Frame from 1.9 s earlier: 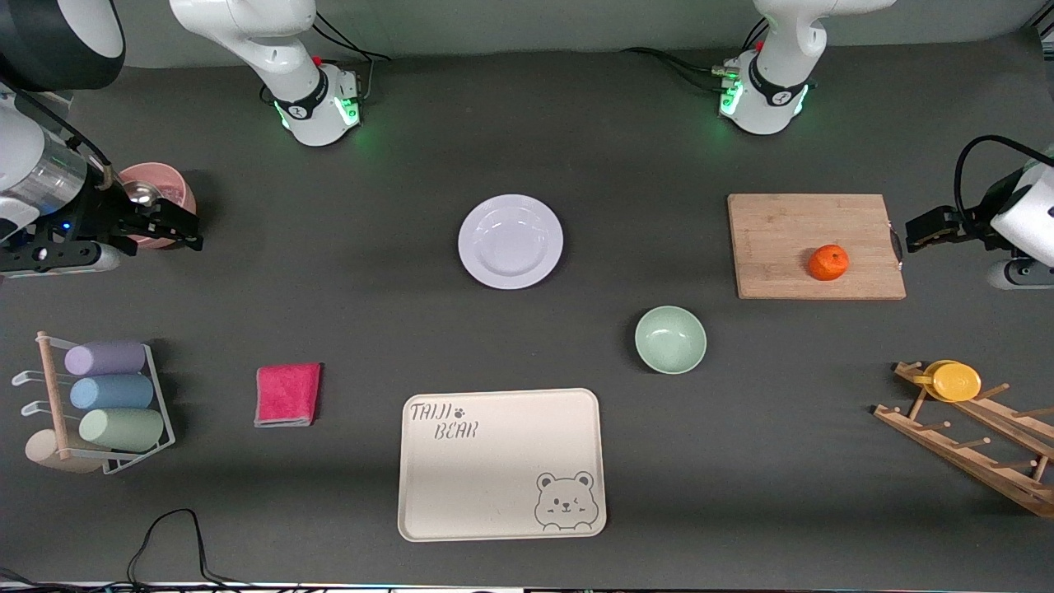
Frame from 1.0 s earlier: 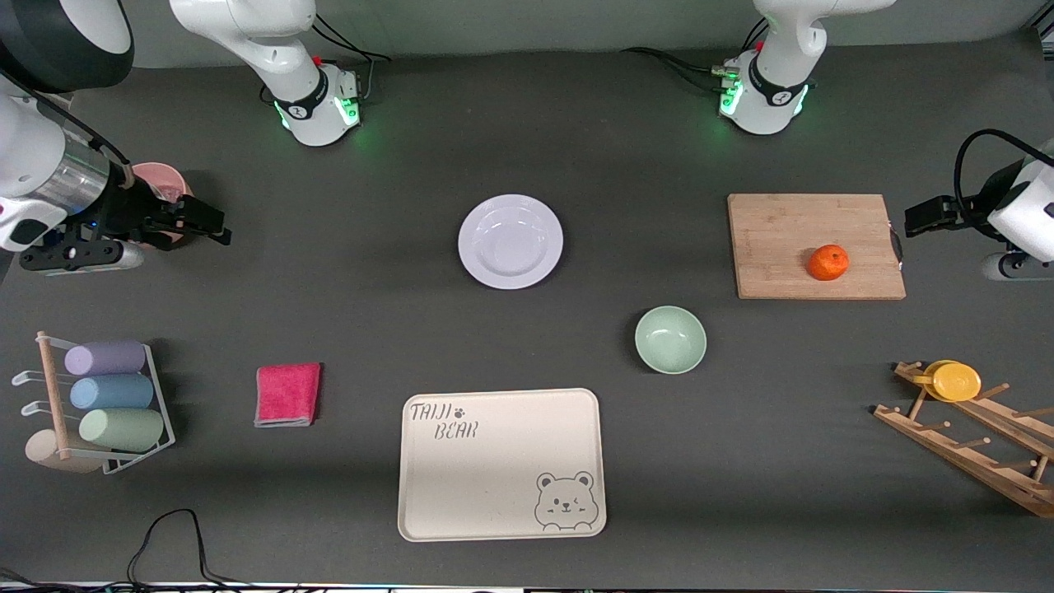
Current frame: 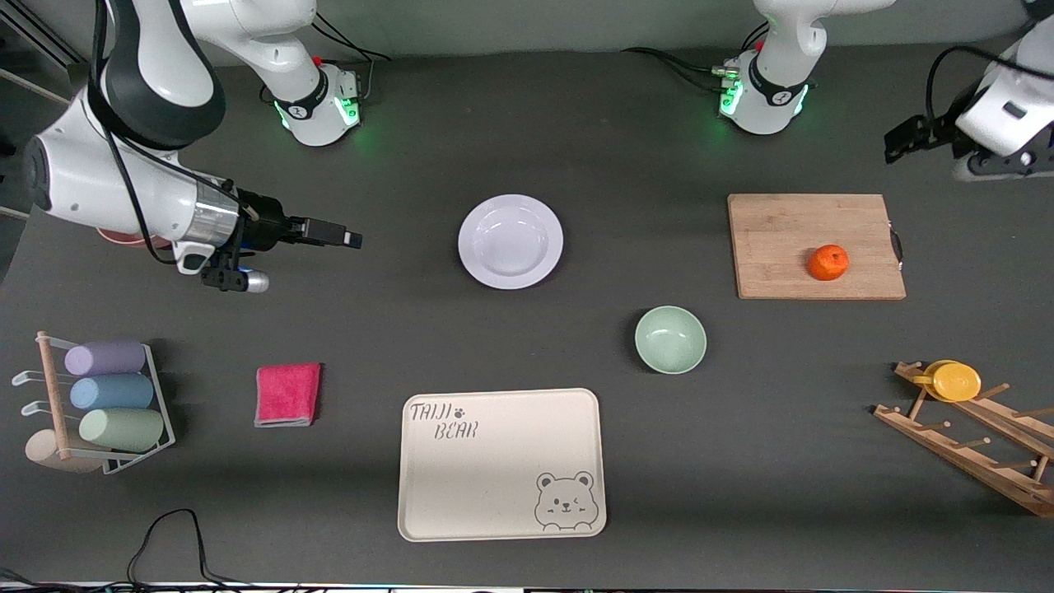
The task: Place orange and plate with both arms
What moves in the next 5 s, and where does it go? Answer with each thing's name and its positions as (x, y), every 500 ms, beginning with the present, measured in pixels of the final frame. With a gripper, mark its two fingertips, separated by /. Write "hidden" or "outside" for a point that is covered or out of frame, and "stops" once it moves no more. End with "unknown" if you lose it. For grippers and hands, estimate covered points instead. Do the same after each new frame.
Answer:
orange: (828, 262) (828, 262) (828, 262) (828, 262) (828, 262) (828, 262) (845, 252) (842, 246) (831, 243) (821, 240) hidden
robot's left gripper: (891, 156)/(954, 151) (853, 220)/(904, 217) (826, 239)/(872, 236) (811, 252)/(854, 249) (809, 258)/(847, 256) (812, 259)/(842, 257) (825, 248)/(857, 247) (880, 225)/(920, 223) (923, 209)/(972, 208) (824, 225)/(869, 221) (652, 266)/(691, 256)
robot's right gripper: (325, 240)/(359, 242) (360, 239)/(387, 239) (376, 239)/(399, 235) (403, 253)/(419, 245) (415, 256)/(430, 250) (431, 254)/(447, 248) (434, 255)/(449, 246) (450, 252)/(464, 243) stops

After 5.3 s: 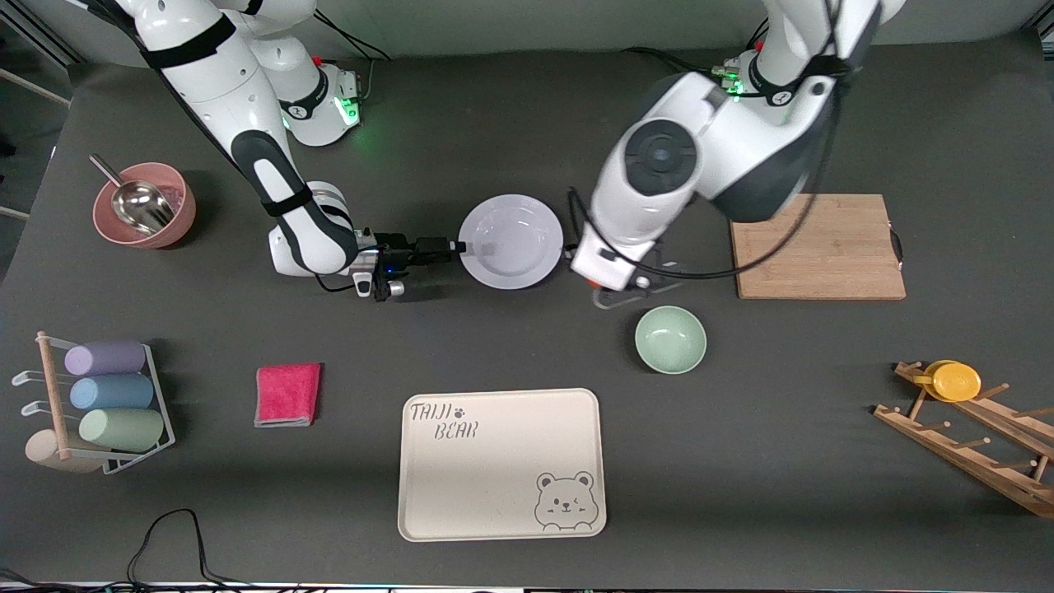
orange: hidden hidden hidden hidden hidden (514, 245) (514, 245) (515, 245) (521, 251) (525, 273) (525, 314)
pale lavender plate: (511, 241) (511, 241) (511, 241) (511, 241) (511, 241) (511, 241) (511, 241) (513, 241) (518, 244) (520, 260) (519, 298)
robot's left gripper: (582, 266)/(617, 254) (523, 252)/(556, 242) (502, 251)/(531, 241) (500, 245)/(528, 235) (497, 243)/(524, 234) (511, 258)/(551, 242) (616, 289)/(667, 272) (744, 303)/(803, 292) (870, 274)/(936, 267) (880, 238)/(949, 234) (886, 228)/(955, 222)
robot's right gripper: (452, 255)/(466, 247) (451, 256)/(465, 248) (451, 256)/(465, 248) (451, 256)/(465, 248) (451, 256)/(465, 247) (452, 257)/(465, 248) (455, 258)/(467, 248) (474, 250)/(484, 241) (484, 247)/(485, 246) (484, 259)/(485, 258) (478, 297)/(479, 296)

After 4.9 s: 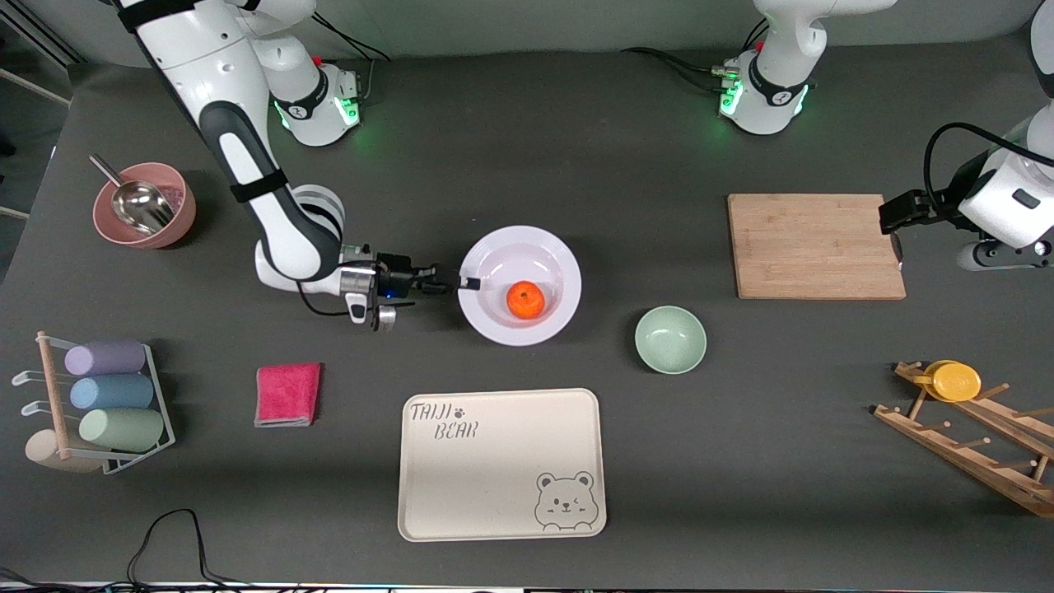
orange: (525, 300) (524, 373) (512, 455) (489, 512) (499, 499) (502, 489) stops
pale lavender plate: (519, 285) (520, 353) (511, 436) (488, 497) (498, 485) (499, 476) stops
robot's right gripper: (480, 286)/(481, 285) (471, 355)/(473, 355) (460, 427)/(461, 427) (445, 481)/(446, 481) (457, 472)/(458, 472) (459, 465)/(462, 465) (430, 462)/(455, 462) (396, 463)/(432, 460) (279, 423)/(324, 418) (139, 330)/(195, 324) (91, 259)/(153, 252)

